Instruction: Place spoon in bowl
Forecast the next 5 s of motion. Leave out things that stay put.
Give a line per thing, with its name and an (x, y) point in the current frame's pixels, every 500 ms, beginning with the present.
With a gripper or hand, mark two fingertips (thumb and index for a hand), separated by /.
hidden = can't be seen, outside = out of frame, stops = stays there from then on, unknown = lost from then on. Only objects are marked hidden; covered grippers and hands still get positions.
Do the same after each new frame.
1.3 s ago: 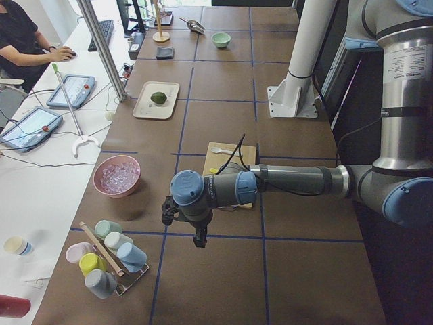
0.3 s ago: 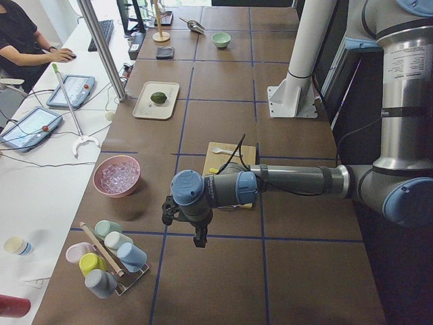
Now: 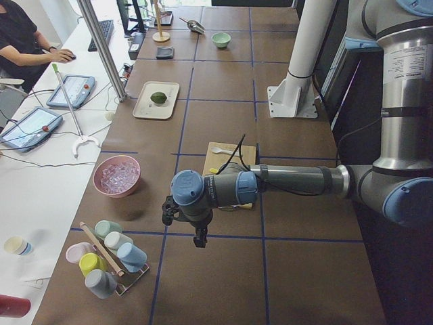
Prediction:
green bowl: (221, 40) (221, 40) (221, 40) (221, 40) (221, 40) (220, 40) (220, 41) (219, 41) (218, 39) (214, 34) (211, 33)
hand on the left: (63, 52)/(72, 52) (63, 52)/(72, 52) (63, 52)/(72, 52) (63, 52)/(72, 52) (63, 52)/(72, 52) (65, 51)/(73, 51) (74, 44)/(81, 44) (83, 38)/(89, 37) (76, 29)/(79, 27) (44, 16)/(43, 14) (16, 5)/(11, 2)
robot's left gripper: (205, 241)/(208, 216) (204, 241)/(208, 216) (204, 240)/(207, 215) (204, 241)/(207, 215) (203, 240)/(206, 215) (202, 240)/(206, 215) (201, 239)/(205, 214) (201, 239)/(205, 213) (200, 238)/(204, 212) (201, 235)/(204, 210) (200, 233)/(204, 208)
robot's right gripper: (224, 1)/outside (221, 0)/outside outside (219, 10)/(221, 5) (221, 24)/(223, 19) (220, 33)/(222, 28) (220, 38)/(221, 33) (221, 38)/(221, 36) (220, 36)/(221, 36) (216, 25)/(216, 25) (213, 30)/(213, 30)

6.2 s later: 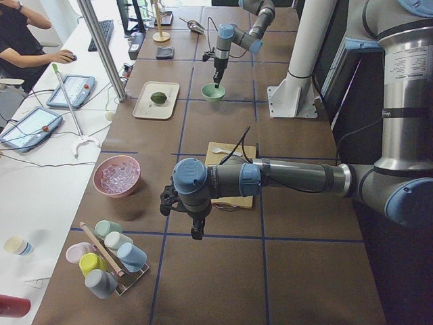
robot's left gripper: (201, 234)/(205, 208) (201, 234)/(205, 209) (201, 234)/(205, 208) (199, 231)/(203, 206) (197, 197)/(201, 175) (209, 159)/(211, 141) (218, 147)/(219, 131) (221, 149)/(221, 135) (222, 154)/(222, 141) (224, 157)/(224, 144) (224, 158)/(224, 145)
robot's right gripper: (217, 88)/(218, 88) (217, 89)/(218, 89) (217, 89)/(218, 87) (216, 89)/(220, 83) (216, 83)/(221, 76) (213, 76)/(217, 69) (207, 55)/(209, 48) (203, 35)/(203, 27) (204, 28)/(203, 21) stops

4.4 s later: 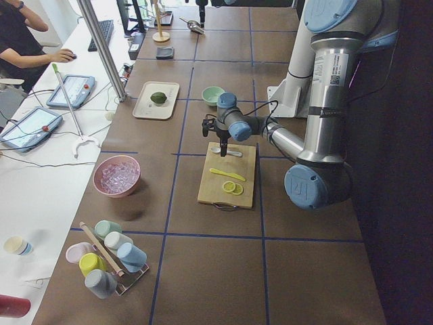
white spoon: (226, 152) (226, 152) (226, 152) (226, 152) (226, 152) (226, 151) (226, 144) (227, 128) (224, 112) (221, 96) (219, 89)
hand on the left: (8, 2)/(3, 0) (8, 2)/(3, 0) (8, 3)/(3, 0) (7, 3)/(2, 0) (7, 4)/(1, 1) (7, 4)/(1, 1) (7, 5)/(1, 1) (7, 5)/(1, 1) (7, 5)/(1, 2) (7, 5)/(1, 2) (16, 14)/(13, 11)
robot's left gripper: (223, 157)/(224, 143) (224, 158)/(224, 145) (224, 157)/(225, 146) (225, 157)/(225, 146) (226, 156)/(226, 148) (226, 153)/(226, 151) (226, 151)/(226, 149) (229, 138)/(229, 136) (223, 103)/(223, 101) (219, 91)/(218, 89) (218, 91)/(217, 89)
robot's right gripper: (203, 28)/(203, 21) (203, 28)/(203, 21) (204, 28)/(203, 21) (204, 28)/(203, 21) (204, 28)/(203, 21) (203, 28)/(203, 21) (203, 28)/(203, 21) (203, 27)/(203, 20) (204, 21)/(203, 14) (206, 13)/(205, 7) (207, 11)/(206, 6)

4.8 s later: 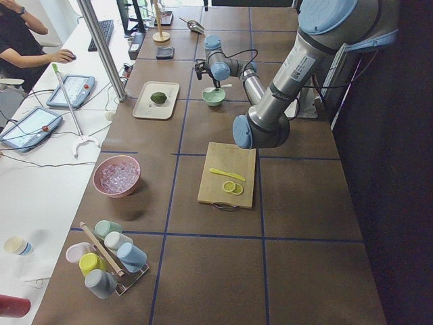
hand on the left: (7, 5)/(1, 2) (30, 27)/(30, 25) (53, 48)/(60, 47) (60, 53)/(68, 53) stops
robot's left gripper: (218, 91)/(217, 89) (218, 92)/(217, 87) (218, 95)/(215, 83) (214, 103)/(212, 90) (200, 128)/(202, 114) (182, 171)/(188, 153) (175, 219)/(183, 197) (187, 248)/(194, 222) (192, 251)/(199, 226) stops
robot's right gripper: (207, 12)/(206, 7) (207, 11)/(206, 6) (208, 11)/(206, 6) (212, 7)/(210, 3) (213, 3)/outside stops

